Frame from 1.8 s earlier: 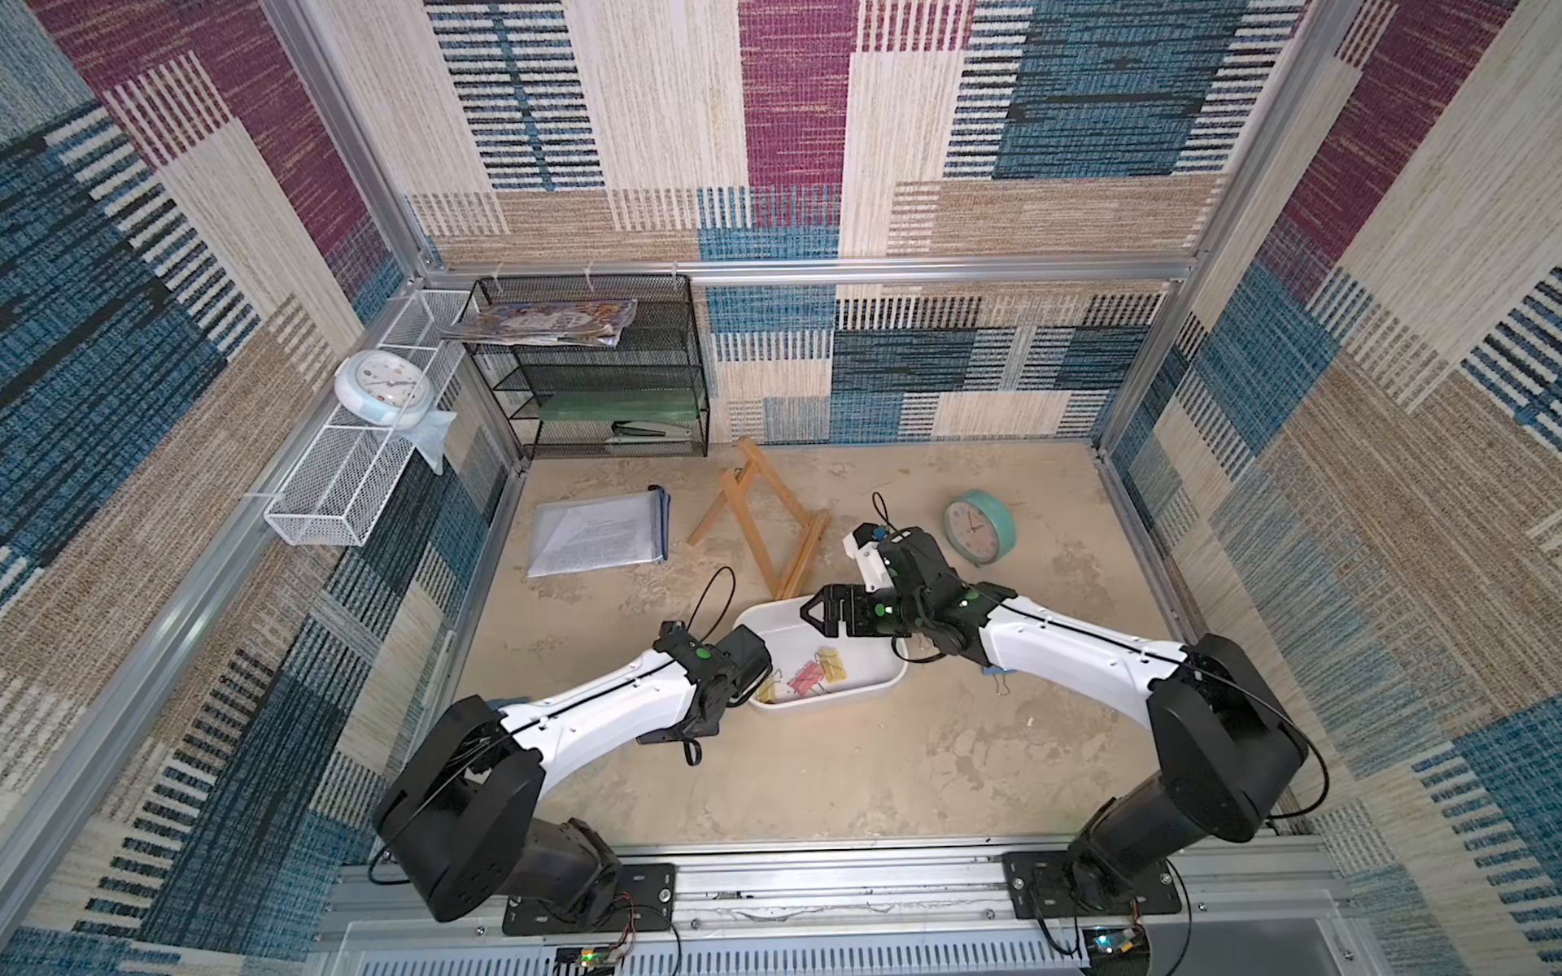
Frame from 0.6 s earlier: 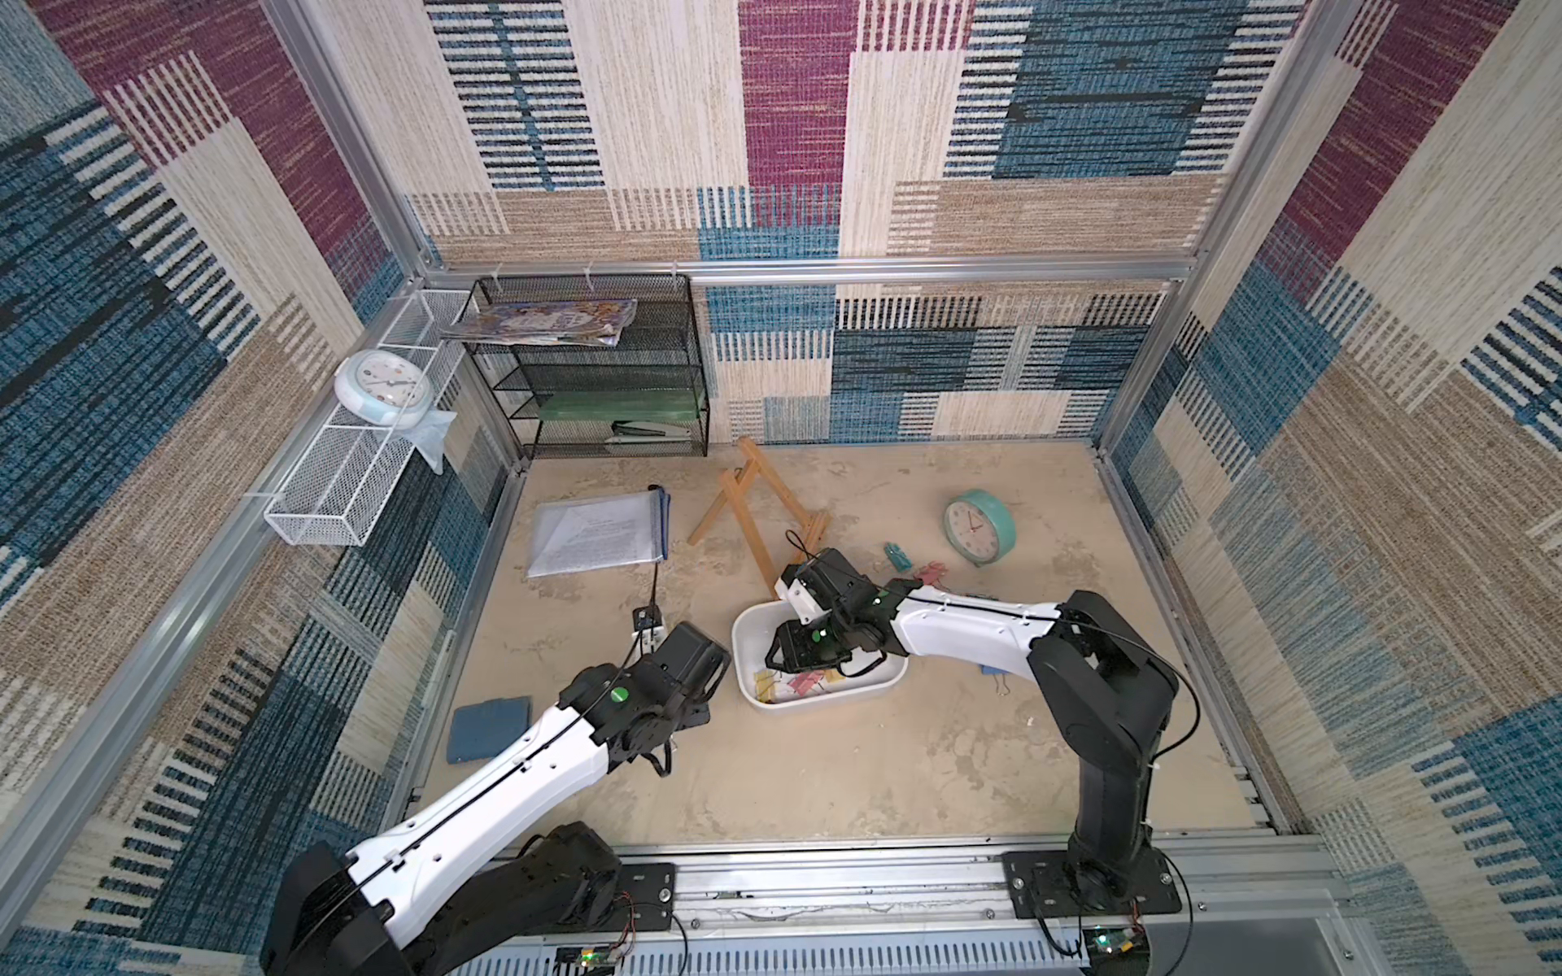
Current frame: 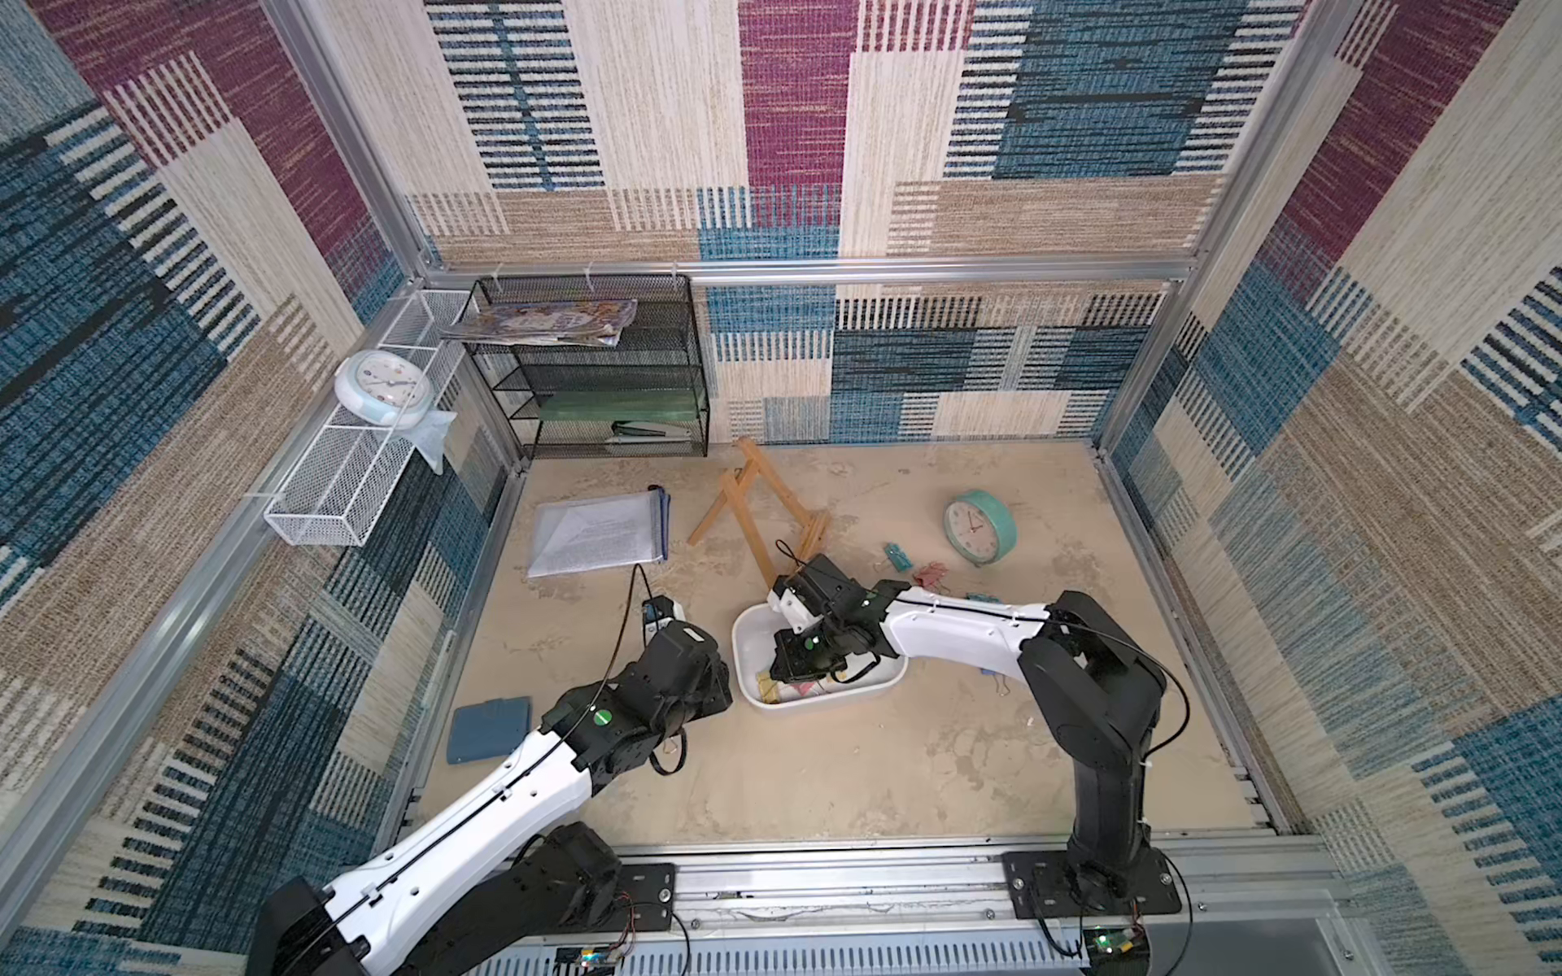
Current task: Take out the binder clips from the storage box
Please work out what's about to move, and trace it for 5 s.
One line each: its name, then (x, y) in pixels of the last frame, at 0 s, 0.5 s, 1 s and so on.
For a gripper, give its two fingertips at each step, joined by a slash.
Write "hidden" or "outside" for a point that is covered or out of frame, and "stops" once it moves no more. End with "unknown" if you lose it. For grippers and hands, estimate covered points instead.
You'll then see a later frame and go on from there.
yellow binder clip: (769, 688) (761, 671) (750, 632) (784, 616) (879, 657) (950, 692) (948, 683) stops
robot's left gripper: (694, 680)/(726, 669) (691, 680)/(740, 662) (695, 680)/(746, 661) (703, 680)/(754, 661) (765, 686)/(825, 674) (809, 683)/(873, 678) (799, 677)/(864, 672) (793, 676)/(858, 672) (770, 667)/(836, 663) (746, 668)/(812, 660) (720, 676)/(785, 663)
robot's right gripper: (772, 676)/(774, 675) (766, 655)/(768, 656) (766, 629)/(768, 629) (784, 605)/(785, 605) (912, 652)/(914, 653) (961, 692)/(962, 694) (964, 678)/(965, 681) (950, 648)/(959, 666) (940, 609)/(955, 622) (817, 634)/(838, 634) (809, 666)/(832, 658)

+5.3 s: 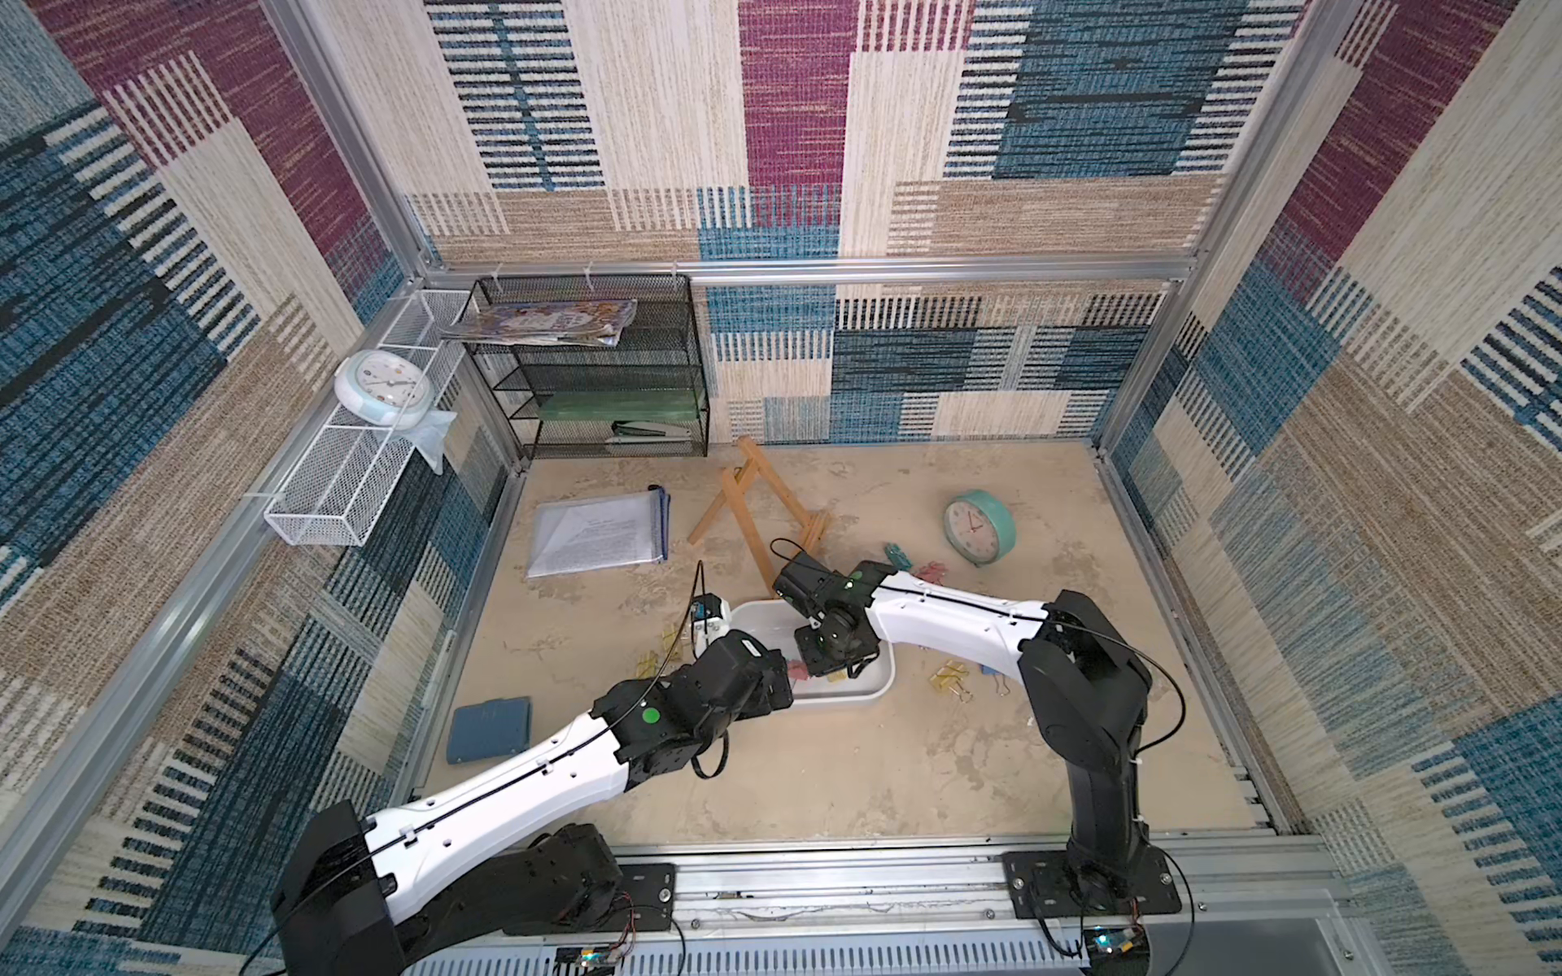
yellow binder clip: (830, 669) hidden hidden (903, 660) (928, 705) stops
robot's left gripper: (719, 677)/(784, 664) (726, 677)/(790, 662) (736, 677)/(799, 662) (776, 673)/(837, 665) (810, 677)/(872, 673) (810, 677)/(873, 672) (810, 678)/(872, 673) (812, 677)/(876, 674) (790, 676)/(843, 673) (779, 662)/(814, 667) (776, 666)/(800, 679)
robot's right gripper: (822, 661)/(832, 658) (835, 651)/(838, 650) (848, 633)/(850, 632) (924, 662)/(927, 662) (937, 707)/(939, 708) (927, 713)/(928, 715) (922, 711)/(928, 716) (926, 712)/(938, 720) (925, 705)/(947, 716) (923, 668)/(947, 675) (911, 649)/(936, 656)

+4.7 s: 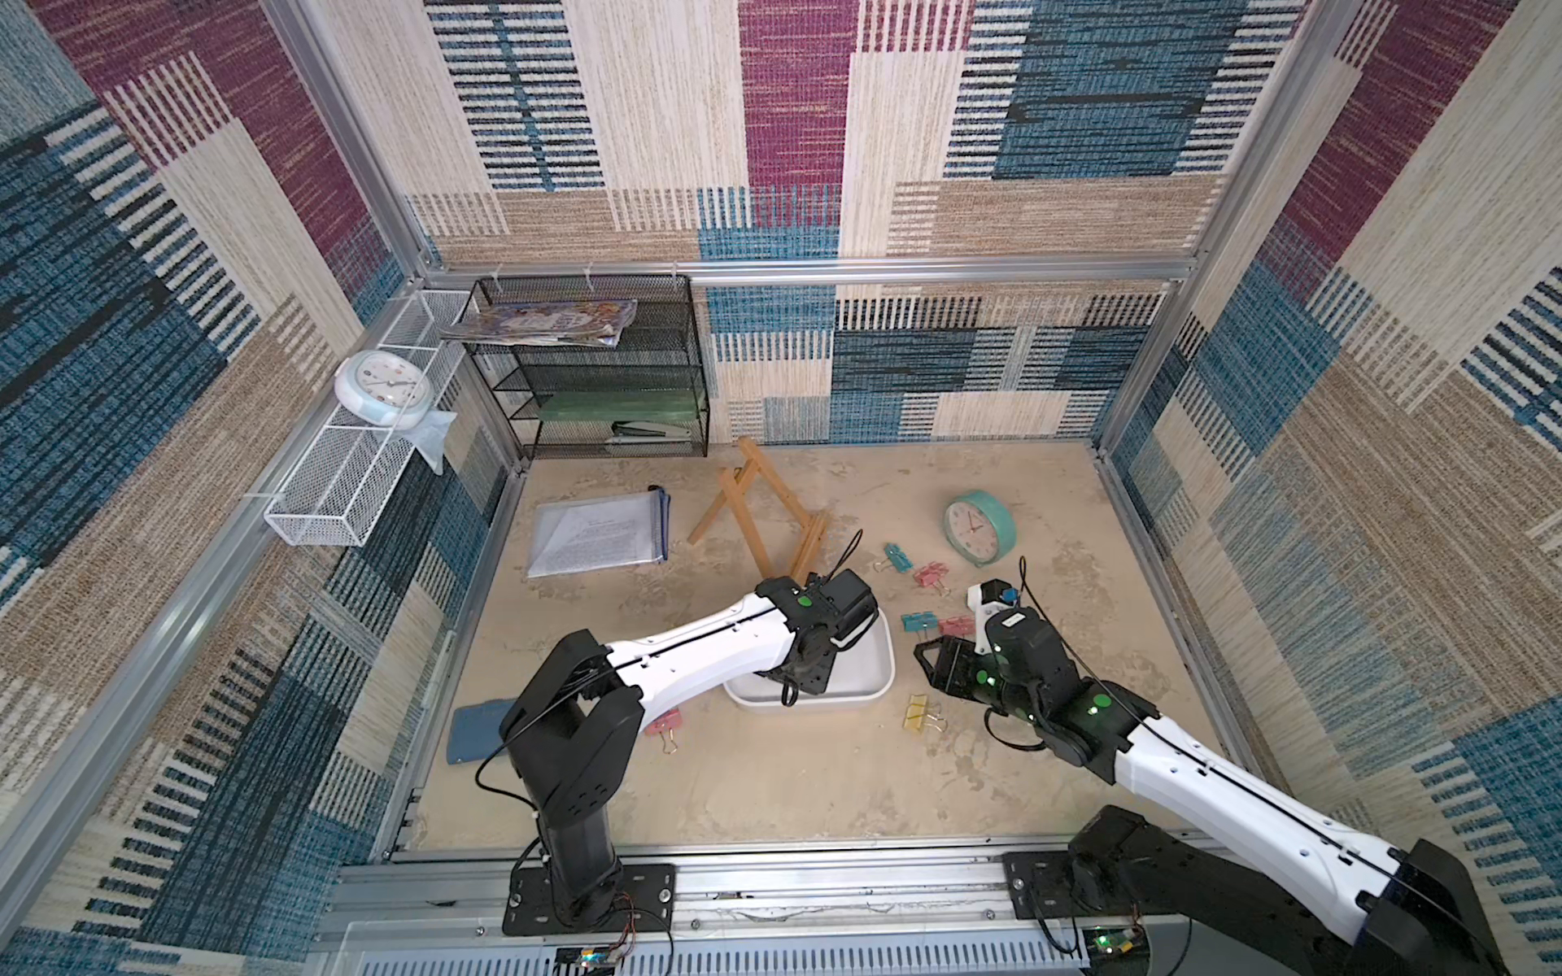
robot's left gripper: (774, 663)/(805, 674) (777, 665)/(799, 678) (779, 670)/(786, 674) (778, 661)/(781, 663) (756, 642)/(759, 644) (691, 691)/(695, 692) (686, 739)/(690, 740) (699, 760)/(702, 762) (698, 757)/(712, 765) (706, 732)/(729, 739) (694, 692)/(723, 694)
robot's right gripper: (917, 650)/(942, 657) (912, 655)/(937, 663) (911, 658)/(937, 666) (910, 658)/(936, 666) (907, 651)/(941, 664) (895, 621)/(934, 639) (881, 621)/(921, 639) (883, 626)/(923, 644) (866, 624)/(893, 635) (872, 629)/(882, 631) (881, 625)/(885, 625)

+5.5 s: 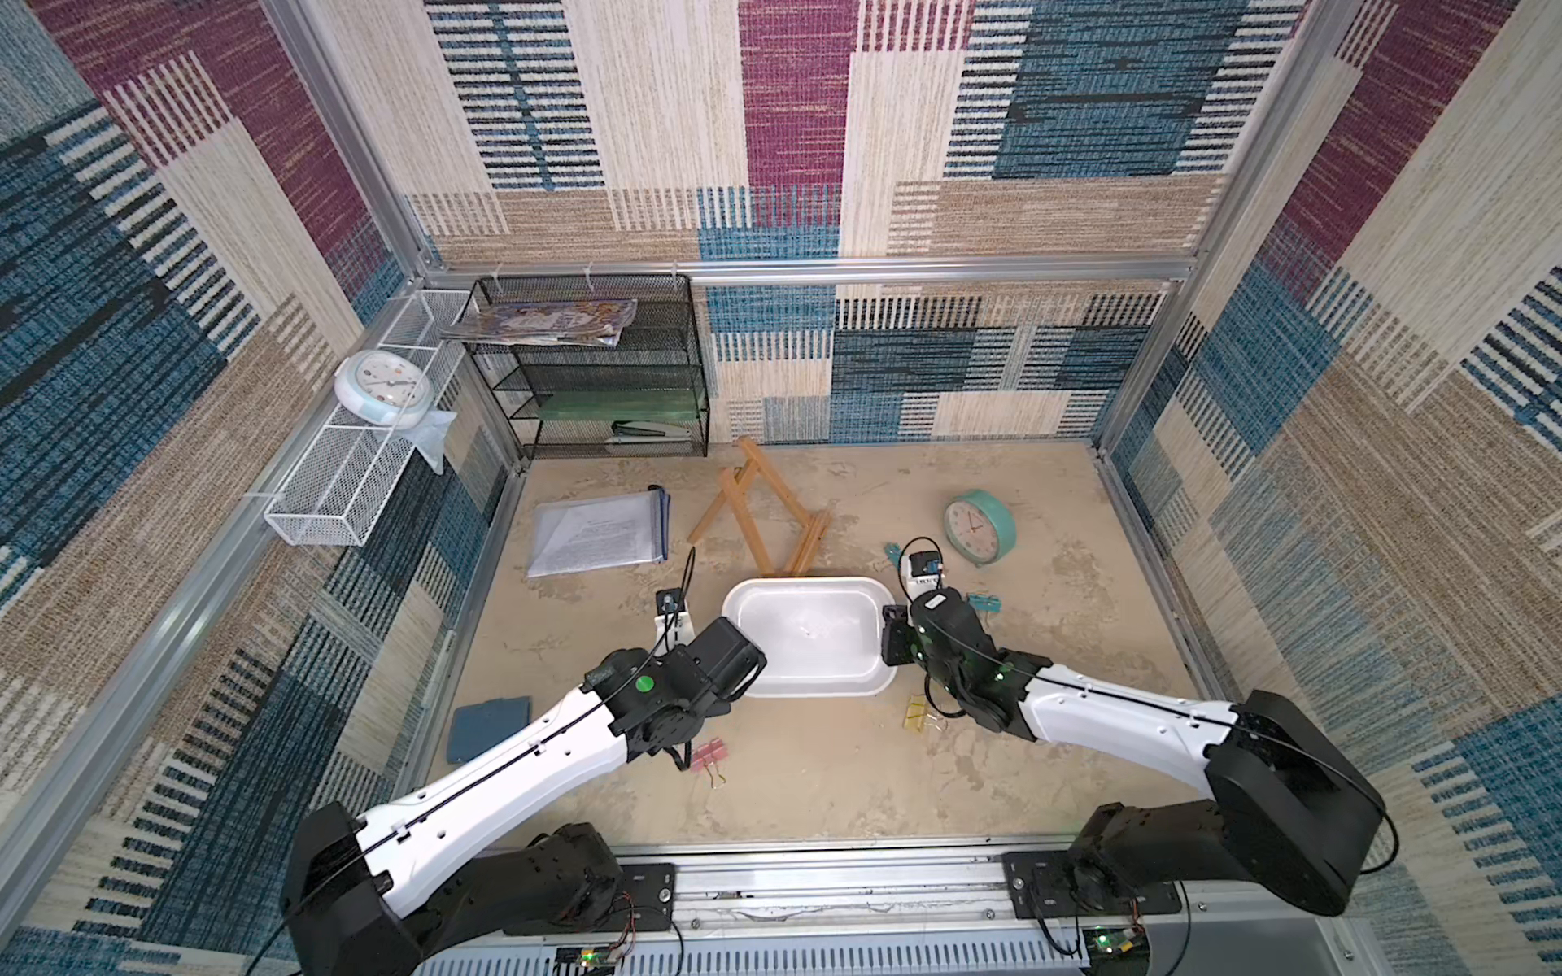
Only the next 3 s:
robot's left gripper: (672, 681)/(704, 675) (634, 646)/(676, 631) (609, 627)/(666, 604) (555, 610)/(624, 577) (549, 628)/(612, 605) (555, 610)/(617, 591) (557, 599)/(618, 580)
robot's right gripper: (885, 610)/(889, 609) (873, 626)/(877, 625) (886, 613)/(916, 610) (1046, 558)/(1110, 584) (1031, 580)/(1095, 591) (1018, 570)/(1082, 574) (1018, 570)/(1082, 574)

